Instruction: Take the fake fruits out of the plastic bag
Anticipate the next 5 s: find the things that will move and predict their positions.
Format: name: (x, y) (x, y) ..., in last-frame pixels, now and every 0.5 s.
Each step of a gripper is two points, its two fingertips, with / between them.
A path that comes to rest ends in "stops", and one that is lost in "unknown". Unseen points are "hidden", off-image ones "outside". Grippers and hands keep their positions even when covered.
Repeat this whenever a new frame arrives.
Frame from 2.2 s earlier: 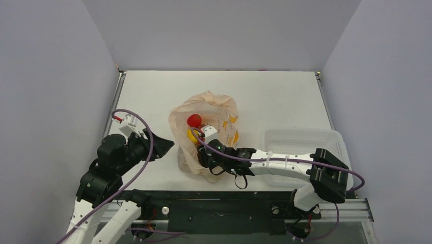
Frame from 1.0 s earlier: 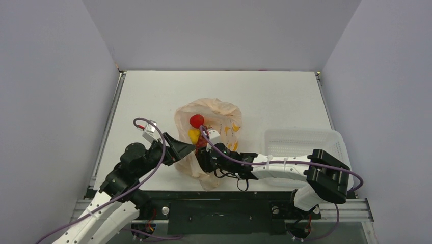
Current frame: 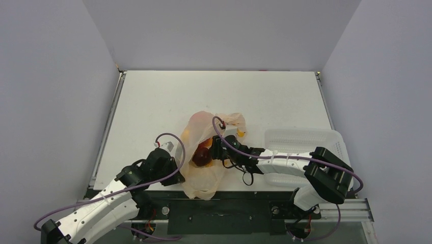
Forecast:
dark maroon fruit: (201, 156) (202, 158) (203, 156) (204, 153) (217, 142) (268, 134) (285, 139) (278, 146) stops
robot's left gripper: (184, 180)/(184, 180) (191, 182)/(191, 182) (198, 180)/(198, 180) (198, 180)/(198, 180) (196, 176)/(196, 176) stops
robot's right gripper: (210, 150)/(216, 149) (200, 154)/(215, 149) (197, 156)/(210, 152) (199, 155)/(211, 150) (212, 143)/(226, 139) (264, 131)/(278, 136) (292, 141)/(302, 153) (274, 139)/(283, 149) (272, 139)/(282, 151) (274, 139)/(286, 152) (265, 128)/(280, 136)

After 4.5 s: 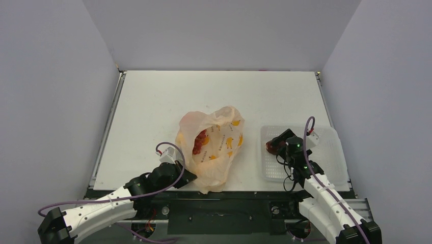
red grape bunch: (200, 142) (200, 142) (200, 141) (199, 141) (200, 140) (201, 140) (202, 140) (203, 147) (205, 148) (207, 155) (208, 162)
robot's right gripper: (274, 139)/(287, 152) (259, 130)/(275, 136) (210, 155)/(221, 152) (198, 146)/(205, 146) (194, 145)/(201, 145) (194, 141)/(201, 142) (197, 142)/(197, 142) (200, 148)/(200, 148) (203, 145)/(204, 145) (207, 145)/(207, 145) (206, 162)/(206, 162)

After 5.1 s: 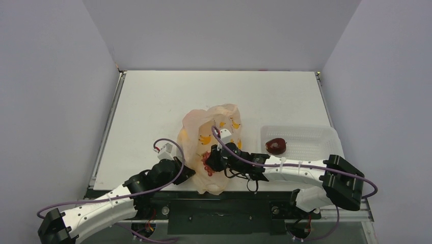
red grape bunch: (209, 163) (224, 148) (265, 134) (274, 135) (300, 141) (301, 145) stops
robot's left gripper: (195, 172)/(195, 172) (194, 171)/(194, 171) (194, 171)/(194, 171) (193, 171)/(193, 171) (193, 170)/(193, 170) (193, 170)/(193, 170) (192, 170)/(192, 170) (192, 170)/(192, 170) (185, 170)/(185, 170) (181, 173)/(181, 173) (184, 167)/(184, 167)
robot's right gripper: (207, 162)/(207, 162) (222, 146)/(222, 146) (264, 131)/(264, 131) (273, 128)/(273, 128) (311, 137)/(311, 137) (294, 139)/(297, 142) (285, 132)/(297, 142) (236, 132)/(249, 131) (196, 154)/(203, 151) (184, 150)/(192, 147) (187, 144)/(194, 143)

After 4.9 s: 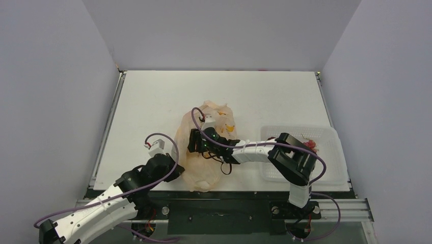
peach plastic bag: (205, 146) (212, 134) (206, 142) (203, 145) (203, 142) (203, 141) (205, 143) (210, 149) (212, 150) stops
yellow pear: hidden (200, 127) (195, 135) (193, 139) (196, 136) (199, 135) (200, 134) (200, 143) (198, 146) (217, 135) (266, 125)
bright red round fruit: hidden (198, 114) (194, 117) (191, 118) (189, 117) (188, 116) (193, 118) (201, 123) (206, 124) stops
robot's left gripper: (183, 169)/(183, 169) (201, 144)/(201, 144) (182, 172)/(182, 172) (180, 173)/(180, 173) (182, 171)/(182, 171) (183, 171)/(183, 171) (183, 172)/(183, 172) (184, 170)/(184, 170) (185, 167)/(185, 167) stops
robot's right gripper: (186, 144)/(194, 143) (201, 144)/(205, 144) (196, 147)/(204, 146) (185, 140)/(198, 140) (184, 131)/(196, 133) (186, 131)/(195, 132) (193, 135)/(202, 134) (194, 153)/(203, 151) (196, 156)/(205, 152) (194, 138)/(202, 133) (255, 101)/(265, 103)

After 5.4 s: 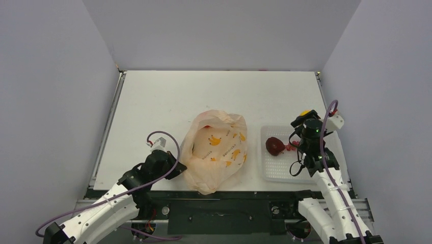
peach plastic bag: (215, 150) (215, 150) (215, 150) (215, 149) (215, 146) (214, 142) (217, 135) (214, 141) (211, 146) (209, 144) (208, 142)
yellow pear: (306, 117) hidden hidden hidden hidden (326, 152) stops
dark green avocado: (190, 147) (190, 147) (190, 147) (191, 146) (191, 145) (191, 145) hidden (200, 142) stops
robot's left gripper: (186, 167)/(186, 167) (187, 167)/(187, 167) (187, 167)/(187, 167) (187, 166)/(187, 166) (188, 164)/(188, 164) (187, 159)/(187, 159) (200, 136)/(200, 136) (188, 159)/(188, 159) (183, 168)/(183, 168) (185, 169)/(185, 169) (187, 169)/(187, 169)
robot's right gripper: (299, 118)/(307, 126) (319, 146)/(324, 156) (314, 146)/(320, 159) (301, 124)/(313, 139) (233, 122)/(245, 121) (205, 154)/(207, 153) (201, 148)/(204, 147) (205, 144)/(213, 144) (200, 143)/(213, 141) (194, 136)/(206, 135) (190, 139)/(202, 138)

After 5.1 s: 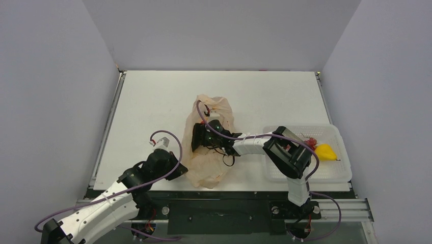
peach plastic bag: (208, 142) (209, 144) (211, 147) (211, 149) (211, 150) (213, 152) stops
bright red round fruit: (205, 125) hidden hidden hidden hidden (217, 133) stops
dark green avocado: (196, 141) (199, 143) (205, 144) (202, 151) (197, 160) (196, 164) (231, 123) (292, 114) (290, 134) (289, 155) (285, 161)
robot's right gripper: (190, 139)/(201, 138) (194, 140)/(203, 139) (202, 138)/(212, 136) (196, 139)/(205, 137) (189, 150)/(196, 147) (189, 162)/(196, 157) (224, 120)/(233, 116) (290, 106)/(300, 112) (307, 136)/(314, 146) (297, 154)/(304, 163) (287, 156)/(293, 165)

